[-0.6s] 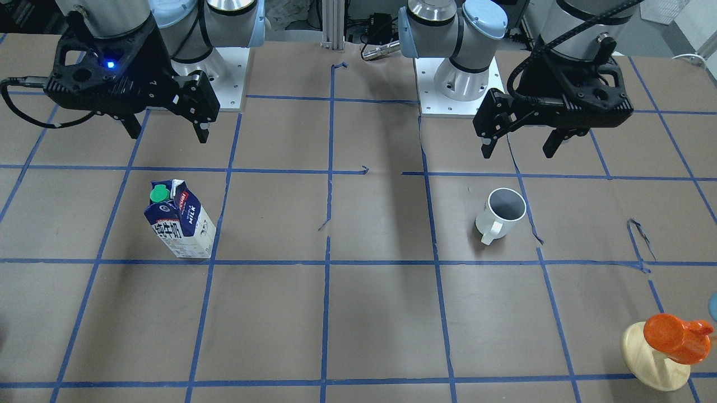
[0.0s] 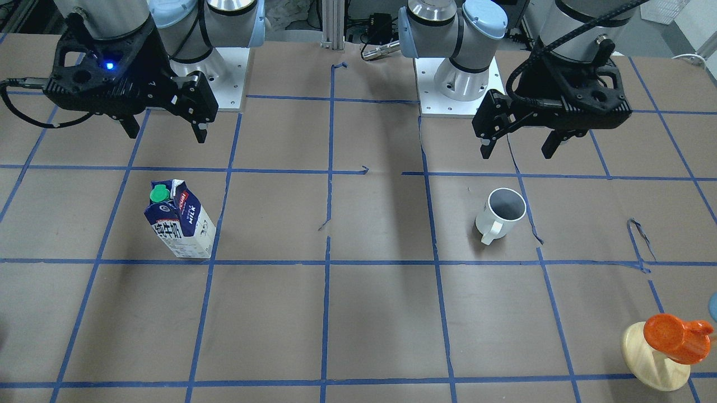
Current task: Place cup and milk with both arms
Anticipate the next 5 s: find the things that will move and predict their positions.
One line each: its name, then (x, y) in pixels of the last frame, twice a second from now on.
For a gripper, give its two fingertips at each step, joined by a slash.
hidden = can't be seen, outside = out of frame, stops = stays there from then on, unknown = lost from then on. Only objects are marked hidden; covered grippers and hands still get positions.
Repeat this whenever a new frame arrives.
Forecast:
white mug: (501, 215) (501, 215) (501, 215) (501, 215) (501, 215) (501, 215) (501, 215) (501, 215) (500, 216) (498, 217) (431, 216)
robot's left gripper: (542, 155)/(486, 156) (541, 156)/(485, 156) (541, 155)/(485, 156) (538, 152)/(483, 152) (542, 155)/(487, 155) (574, 176)/(528, 173) (553, 198)/(515, 194) (541, 205)/(505, 201) (527, 209)/(510, 208) (520, 213)/(518, 213) (462, 223)/(461, 223)
robot's right gripper: (201, 138)/(140, 134) (202, 138)/(140, 133) (203, 138)/(141, 133) (203, 138)/(142, 133) (204, 138)/(143, 133) (204, 138)/(143, 134) (201, 163)/(146, 160) (180, 184)/(129, 183) (183, 192)/(135, 192) (189, 195)/(146, 195) (187, 197)/(157, 197)

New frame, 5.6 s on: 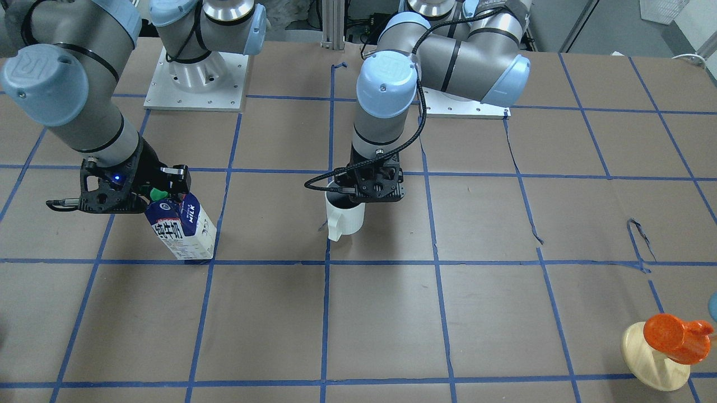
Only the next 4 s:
blue and white milk carton: (181, 222) (181, 223) (193, 228) (219, 224) (247, 215) (275, 206) (281, 204) stops
white mug: (345, 214) (335, 214) stops
robot's left gripper: (366, 199)/(364, 199) (351, 202)/(347, 202) (355, 204)/(339, 204) (414, 211)/(371, 212) (484, 188)/(434, 187) (511, 145)/(457, 143) (541, 142)/(487, 143) (537, 151)/(481, 150) (535, 151)/(478, 150)
robot's right gripper: (181, 197)/(158, 198) (175, 195)/(151, 195) (193, 199)/(168, 199) (237, 205)/(213, 204) (285, 192)/(262, 191) (289, 183)/(267, 181) (290, 182)/(264, 179) (288, 177)/(238, 173) (245, 153)/(185, 148)

